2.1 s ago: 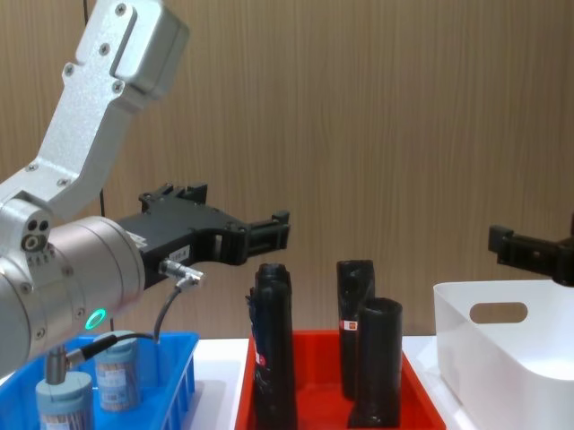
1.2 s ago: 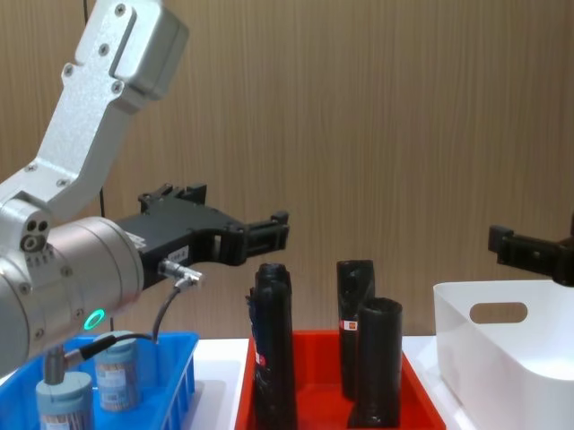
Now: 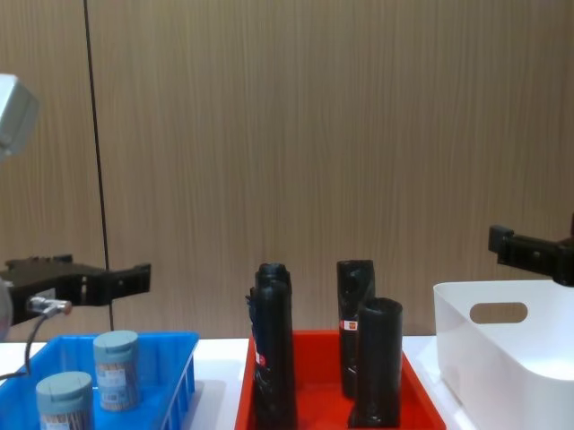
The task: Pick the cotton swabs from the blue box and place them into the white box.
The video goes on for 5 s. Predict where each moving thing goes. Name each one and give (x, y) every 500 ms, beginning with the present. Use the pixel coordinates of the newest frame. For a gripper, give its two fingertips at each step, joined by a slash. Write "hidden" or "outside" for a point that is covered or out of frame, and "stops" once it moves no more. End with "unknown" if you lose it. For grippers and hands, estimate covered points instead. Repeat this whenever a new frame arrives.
cotton swab jar with blue lid: (65, 414) (65, 414) (65, 414) (65, 414) (65, 414) (65, 414) (68, 405) (75, 370) (98, 316) (136, 281) (182, 267)
left gripper: (65, 263)/(143, 274) (62, 300)/(119, 307) (59, 337)/(95, 340) (56, 356)/(92, 364) (68, 368)/(104, 379) (73, 377)/(106, 391) (79, 373)/(97, 384) (84, 340)/(102, 349) (106, 290)/(124, 299) (141, 257)/(159, 265) (181, 242)/(198, 249)

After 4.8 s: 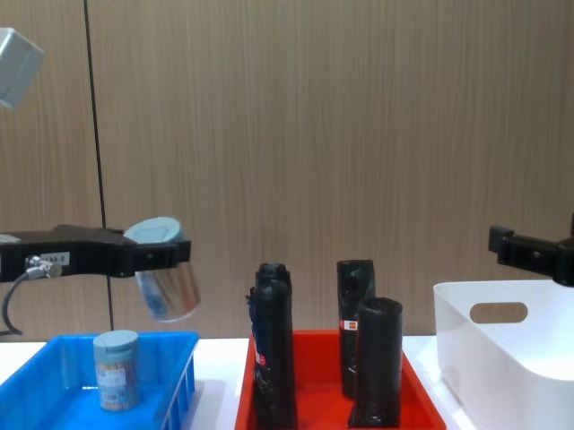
cotton swab jar with blue lid: (162, 268) (212, 266) (259, 267) (290, 270) (301, 271) stops
left gripper: (164, 245)/(181, 252) (207, 239)/(222, 245) (247, 236)/(261, 242) (270, 236)/(284, 242) (278, 236)/(292, 242) stops
right gripper: (497, 238)/(572, 224) (497, 238)/(572, 224) (497, 238)/(572, 224) (497, 238)/(572, 224) (492, 241)/(572, 223) (464, 258)/(539, 226) (430, 273)/(492, 227) (405, 277)/(448, 227) (377, 281)/(404, 233) (346, 287)/(368, 239) (323, 298)/(346, 250)

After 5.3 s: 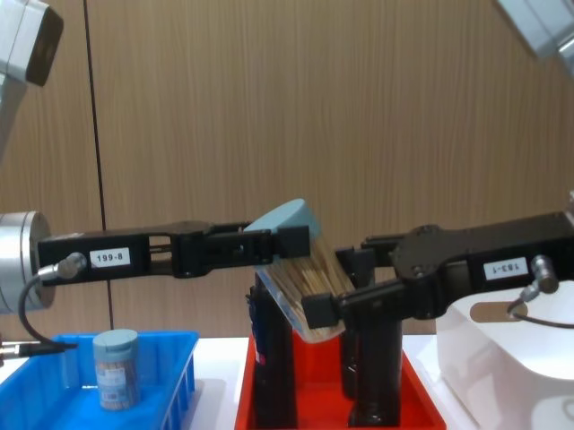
cotton swab jar with blue lid: (304, 271) (304, 270) (302, 270) (305, 267) (314, 261) (357, 241) (428, 228) (491, 241) (530, 286) hidden hidden
right gripper: (317, 311)/(343, 261) (310, 323)/(337, 275) (306, 322)/(327, 284) (310, 319)/(331, 281) (320, 313)/(342, 276) (364, 292)/(387, 258) (431, 274)/(459, 245) (492, 280)/(521, 257) (531, 303)/(561, 280) (541, 321)/(572, 292) (533, 324)/(571, 292)

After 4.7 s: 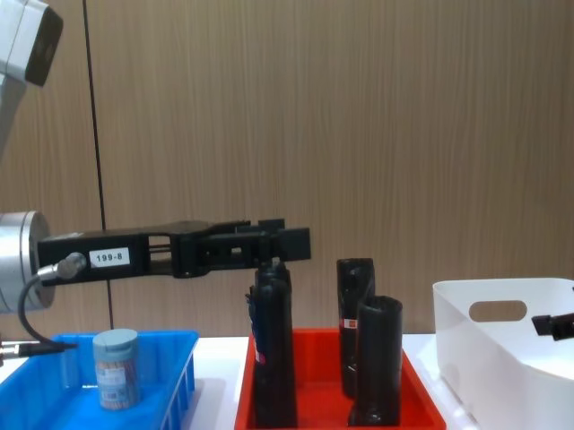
left gripper: (273, 231)/(296, 245) (275, 238)/(304, 253) (276, 247)/(317, 266) (272, 250)/(326, 274) (260, 243)/(323, 269) (244, 231)/(315, 258) (226, 216)/(303, 244) (204, 195)/(286, 223) (201, 192)/(284, 220) stops
right gripper: (540, 325)/(572, 294) (528, 323)/(570, 290) (508, 315)/(559, 283) (490, 297)/(551, 268) (488, 275)/(556, 251) (494, 252)/(567, 234) (497, 238)/(572, 224) (497, 238)/(572, 224) (496, 241)/(572, 226) (487, 253)/(564, 237) (460, 279)/(531, 260)

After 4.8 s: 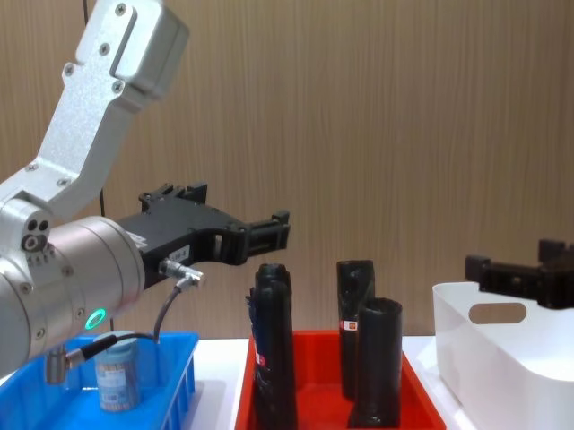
black garbage bag roll: (378, 365) (378, 365) (378, 365) (378, 365) (378, 365) (378, 364) (382, 359) (387, 350) (405, 307) (441, 238) (490, 205)
right gripper: (474, 269)/(548, 251) (439, 293)/(505, 274) (402, 316)/(465, 292) (372, 329)/(434, 303) (357, 331)/(417, 306) (350, 335)/(402, 312) (354, 328)/(391, 309) (362, 305)/(394, 290) (385, 252)/(415, 239) (427, 179)/(456, 167) (475, 149)/(504, 139)

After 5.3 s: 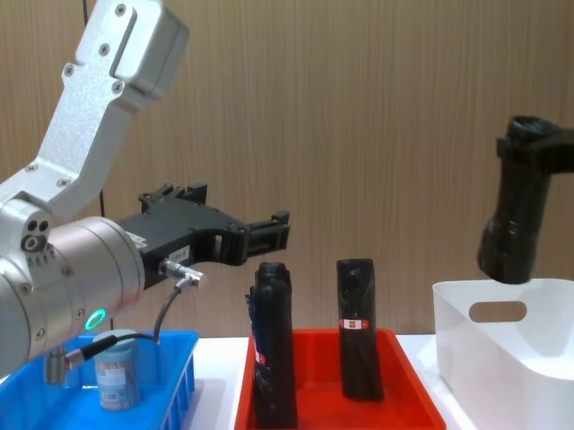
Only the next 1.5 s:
black garbage bag roll: (519, 201) (547, 260) (569, 314) (565, 353)
right gripper: (503, 148)/(533, 139) (525, 187)/(562, 178) (518, 202)/(572, 189) (518, 202)/(572, 189)

